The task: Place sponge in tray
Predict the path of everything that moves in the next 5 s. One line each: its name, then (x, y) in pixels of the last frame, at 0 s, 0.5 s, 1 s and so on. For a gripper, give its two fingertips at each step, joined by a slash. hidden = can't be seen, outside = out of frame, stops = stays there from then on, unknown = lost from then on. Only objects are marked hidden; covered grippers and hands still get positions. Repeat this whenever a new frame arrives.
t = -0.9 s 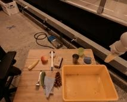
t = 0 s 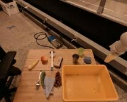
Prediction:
robot's right gripper: (106, 61)/(110, 48) (106, 61)/(110, 48) (106, 61)/(110, 48) (106, 61)/(110, 48) (101, 62)/(104, 49) (95, 62)/(97, 49) (91, 61)/(92, 49) (89, 62)/(90, 51) (88, 64)/(89, 54) (89, 60)/(89, 57) (89, 58)/(90, 57)

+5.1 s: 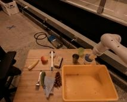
blue sponge: (89, 58) (89, 58) (89, 59) (89, 61) (90, 62) (92, 61) (94, 55) (98, 52) (103, 56) (106, 66) (99, 75)
clear plastic cup: (89, 59) (89, 60) (89, 61) (88, 62) (90, 63) (92, 63) stops
robot's right gripper: (90, 58)/(90, 56) (90, 58)/(91, 56) (90, 59)/(90, 57) (89, 60)/(90, 59) (91, 62)/(91, 60) (94, 60)/(94, 58) (95, 55)/(96, 53) (101, 51)/(102, 49) (107, 55)/(108, 53) (110, 65)/(110, 63) (103, 78)/(101, 68)

